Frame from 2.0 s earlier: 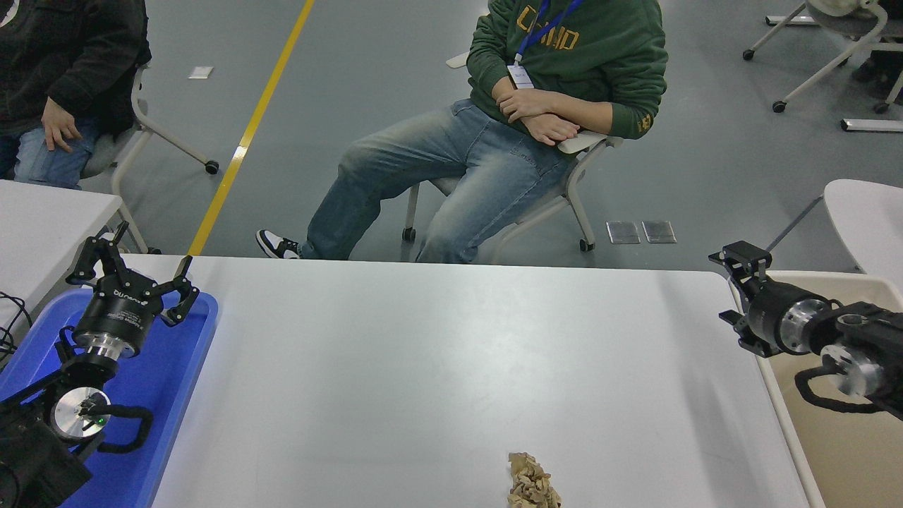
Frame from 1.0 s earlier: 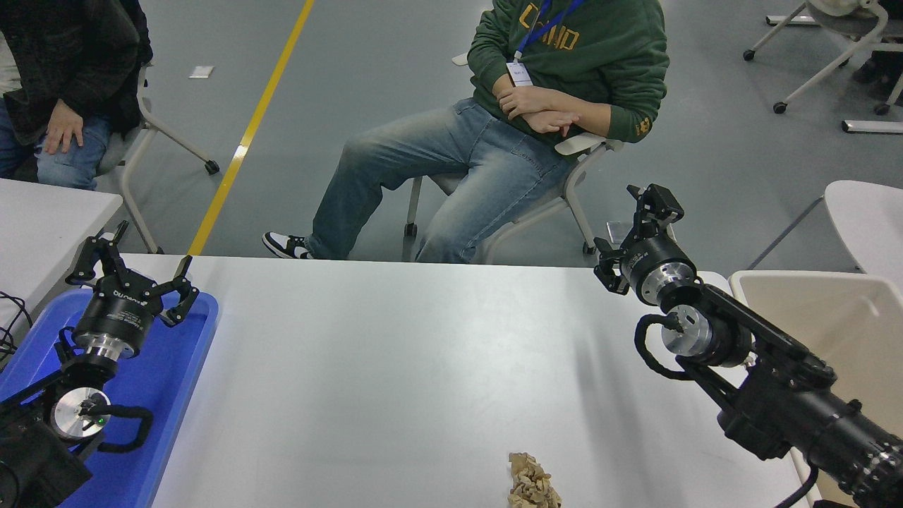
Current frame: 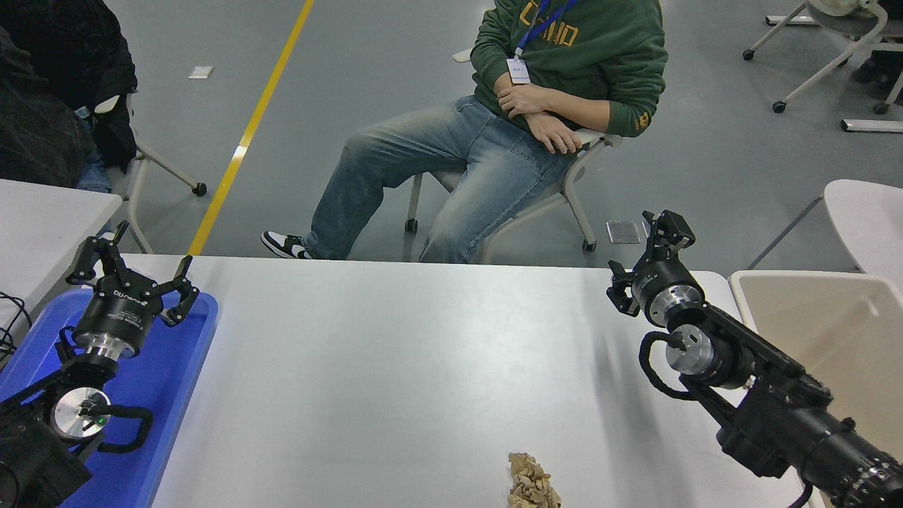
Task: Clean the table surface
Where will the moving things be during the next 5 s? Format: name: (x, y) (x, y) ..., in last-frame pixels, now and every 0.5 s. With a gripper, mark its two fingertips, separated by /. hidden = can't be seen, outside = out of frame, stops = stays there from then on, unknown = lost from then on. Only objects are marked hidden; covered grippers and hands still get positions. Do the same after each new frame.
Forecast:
robot's right gripper: (650, 208)/(617, 253) (643, 237)/(607, 279) (658, 253)/(623, 295) (649, 251)/(617, 296) (654, 242)/(619, 284) (660, 226)/(624, 269) (656, 218)/(629, 267) (637, 251)/(642, 301) (615, 377)/(648, 407) (573, 449)/(614, 468) (533, 478)/(575, 490)

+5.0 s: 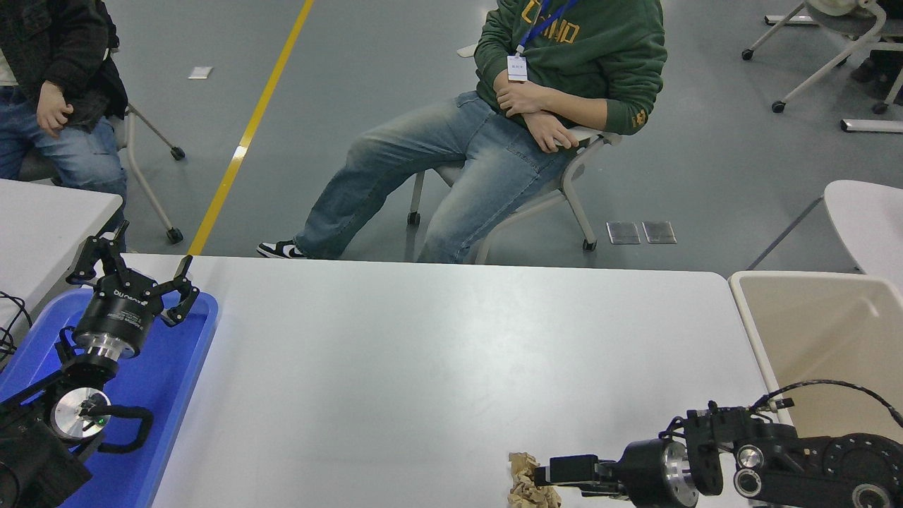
crumpled brown paper: (532, 485) (532, 485) (532, 485) (529, 485) (544, 478) (577, 456) (652, 388) (714, 327) (734, 312) (803, 293) (840, 303)
robot's right gripper: (532, 479)/(574, 490) (521, 485)/(564, 492) (510, 500)/(548, 500) (526, 507)/(526, 507) (538, 502)/(538, 502) (569, 478)/(569, 478) (643, 402)/(643, 402) (707, 337)/(707, 337) (728, 320)/(728, 320) (794, 297)/(794, 297) (833, 305)/(833, 305)

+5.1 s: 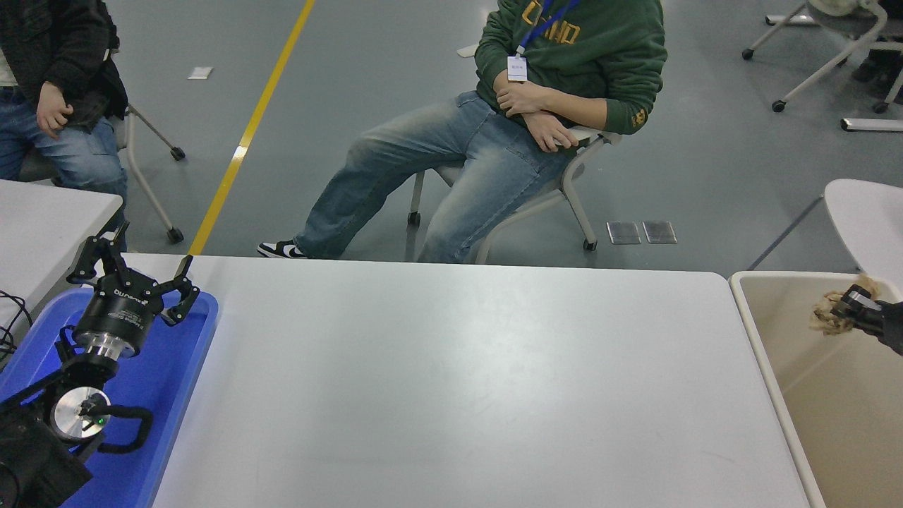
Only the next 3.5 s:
crumpled brown paper: (847, 306) (855, 331) (847, 353) (832, 367) hidden hidden hidden hidden
robot's right gripper: (836, 309)/(836, 309) (847, 335)/(847, 335) (830, 341)/(851, 361) (824, 333)/(865, 378) (828, 324)/(866, 370) (785, 269)/(797, 320) (673, 216)/(668, 267) (589, 194)/(564, 243)

